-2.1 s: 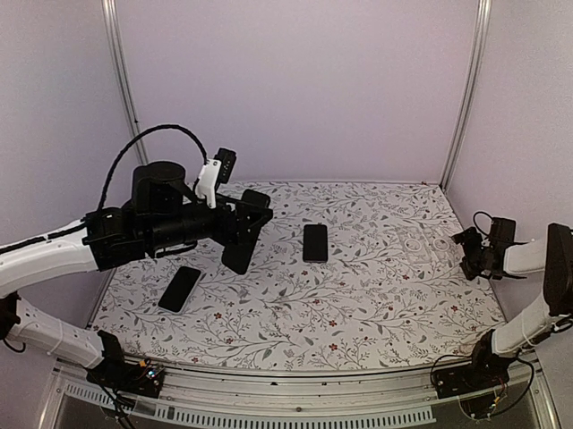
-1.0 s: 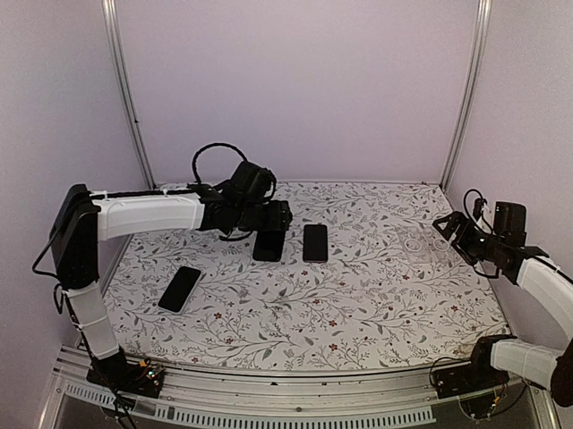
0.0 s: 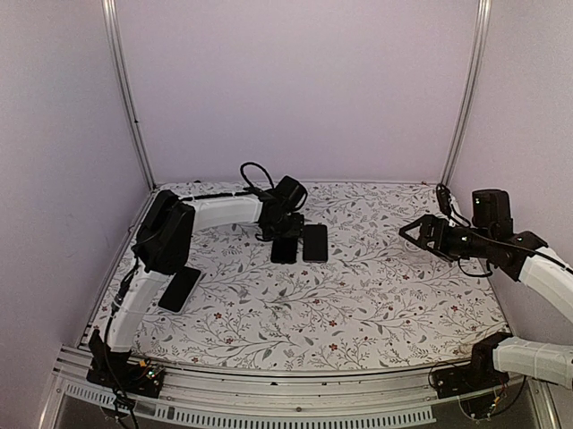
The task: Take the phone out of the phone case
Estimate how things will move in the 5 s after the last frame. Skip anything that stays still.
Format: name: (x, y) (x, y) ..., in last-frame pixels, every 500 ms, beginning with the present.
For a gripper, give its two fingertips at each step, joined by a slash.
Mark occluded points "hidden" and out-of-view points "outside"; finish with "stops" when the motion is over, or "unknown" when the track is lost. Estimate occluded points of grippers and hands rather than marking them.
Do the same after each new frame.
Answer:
black-screen phone with pale case: (180, 289) (180, 289) (180, 289) (180, 289) (180, 289) (180, 289) (180, 289) (188, 288) (199, 286) (203, 285) (205, 288)
robot's left gripper: (274, 232)/(298, 231) (277, 229)/(300, 228) (275, 229)/(302, 227) (269, 229)/(300, 228) (232, 227)/(266, 224) (176, 262)/(210, 255) (150, 287)/(177, 271) (172, 291)/(200, 279) (187, 289)/(219, 281) (187, 286)/(219, 280) (188, 285)/(215, 280)
robot's right gripper: (400, 232)/(421, 243) (399, 234)/(420, 245) (398, 236)/(420, 247) (395, 238)/(417, 249) (388, 245)/(410, 254) (371, 261)/(395, 266) (363, 267)/(386, 272) (360, 269)/(384, 274) stops

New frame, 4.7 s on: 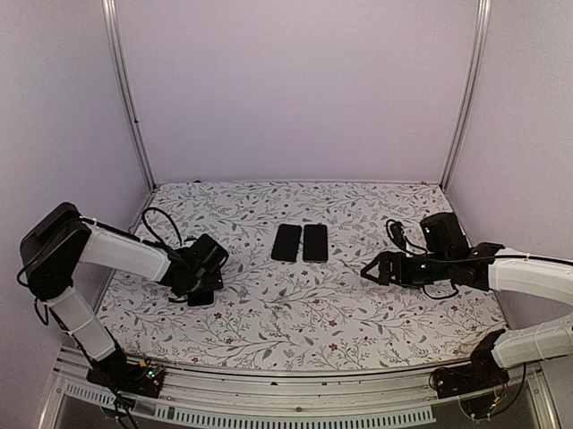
black-screen phone with pale case: (203, 284) (206, 291) (225, 286) (265, 278) (283, 277) (289, 278) (296, 277) (297, 260) (298, 242) (299, 225) (300, 221)
robot's left gripper: (187, 285)/(215, 281) (191, 287)/(217, 284) (212, 277)/(240, 280) (260, 264)/(285, 280) (279, 266)/(302, 287) (287, 263)/(309, 285) (286, 257)/(317, 282) (259, 248)/(284, 253) (264, 240)/(271, 231) (276, 234)/(273, 223) (277, 225)/(276, 224)
robot's right gripper: (361, 273)/(385, 278) (348, 273)/(373, 278) (314, 259)/(338, 266) (296, 250)/(317, 258) (298, 261)/(312, 268) (300, 263)/(306, 266) (304, 264)/(307, 266) (316, 242)/(319, 243) (316, 222)/(319, 224) (315, 210)/(316, 212) (318, 203)/(319, 205)

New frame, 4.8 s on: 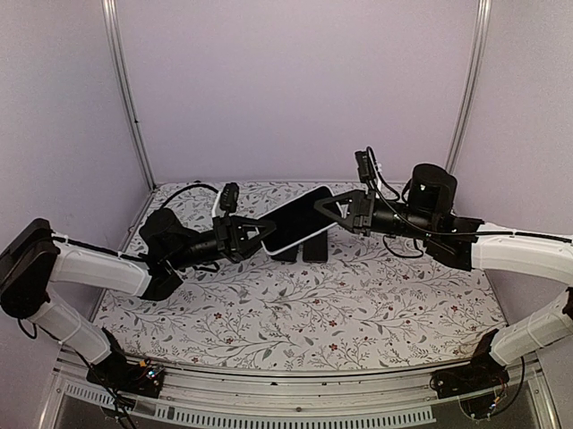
black-screen phone with pale case: (300, 221) (299, 221) (298, 221) (297, 218) (297, 217) (295, 216) (294, 216) (293, 213) (292, 214) (290, 211) (287, 207)
robot's left gripper: (277, 230)/(276, 227) (278, 228)/(277, 227) (274, 226)/(274, 225) (273, 224)/(273, 223) (273, 223)/(272, 221) (272, 222)/(271, 221) (272, 222)/(271, 221) (270, 220)/(270, 219) (269, 221)/(268, 219) (272, 228)/(271, 226) (267, 222)/(265, 220)
robot's right gripper: (316, 205)/(317, 207) (322, 202)/(326, 209) (336, 206)/(343, 213) (342, 212)/(349, 218) (342, 212)/(349, 217) (342, 211)/(348, 216) (341, 210)/(348, 214) (340, 208)/(346, 213) (337, 210)/(343, 214) (338, 217)/(344, 221) (337, 234)/(346, 237)

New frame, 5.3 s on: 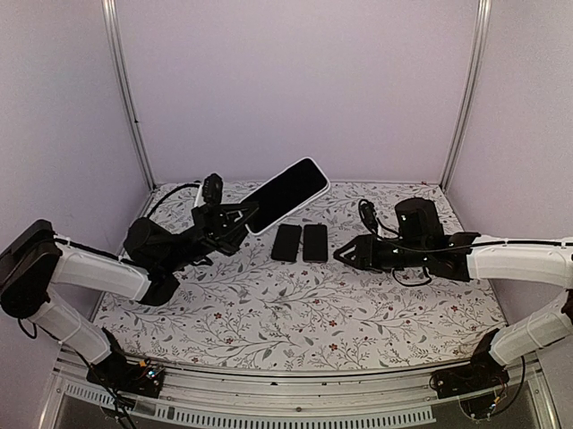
black-screen phone with pale case: (286, 196) (283, 186) (272, 224) (267, 228) (265, 229) (269, 228) (271, 233) (272, 239) (275, 244) stops
robot's left gripper: (260, 207)/(258, 205) (259, 196)/(256, 194) (247, 235)/(245, 233) (243, 239)/(241, 238) (240, 239)/(237, 237) (244, 237)/(242, 236) (245, 241)/(242, 240) (245, 245)/(243, 244) (248, 249)/(246, 248) stops
robot's right gripper: (335, 255)/(346, 258) (333, 240)/(345, 244) (331, 223)/(346, 225) (314, 225)/(326, 225) (313, 224)/(325, 226) (316, 224)/(328, 226) (321, 223)/(334, 225) (318, 229)/(330, 230) (319, 230)/(331, 230) (315, 229)/(327, 228) (314, 227)/(327, 227)

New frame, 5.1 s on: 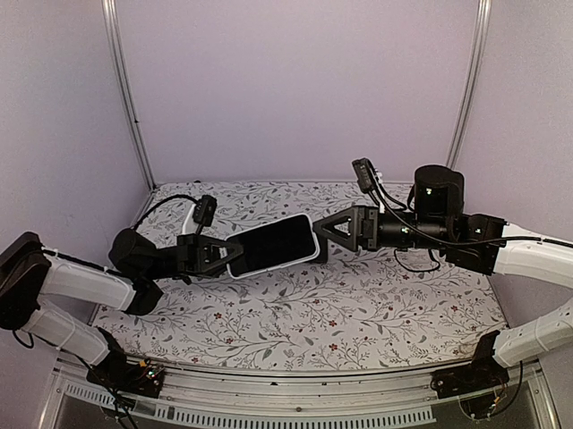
robot's right gripper: (314, 227)/(327, 227) (315, 226)/(329, 227) (317, 228)/(332, 230) (314, 234)/(332, 238) (319, 239)/(340, 242) (330, 239)/(340, 236) (330, 241)/(335, 235) (323, 244)/(330, 239) (321, 246)/(328, 240) (318, 248)/(326, 245) (304, 259)/(311, 259)

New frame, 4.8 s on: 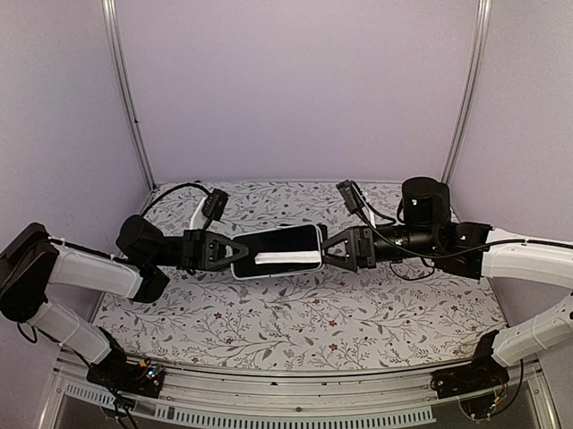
black-screen phone with pale case: (278, 251) (286, 246) (291, 245) (287, 249) (286, 251) (287, 258) (287, 262) (289, 266) stops
robot's left gripper: (251, 252)/(249, 252) (263, 245)/(261, 245) (269, 246)/(267, 244) (266, 247)/(267, 244) (261, 239)/(268, 239) (257, 226)/(274, 244) (283, 240)/(301, 276) (294, 242)/(312, 284) (297, 244)/(315, 284) (301, 250)/(314, 282) (299, 251)/(312, 283)
robot's right gripper: (310, 254)/(317, 252) (300, 257)/(306, 259) (303, 256)/(306, 260) (304, 262)/(306, 264) (305, 262)/(306, 265) (305, 267)/(306, 269) (305, 270)/(306, 272) (307, 277)/(309, 278) stops

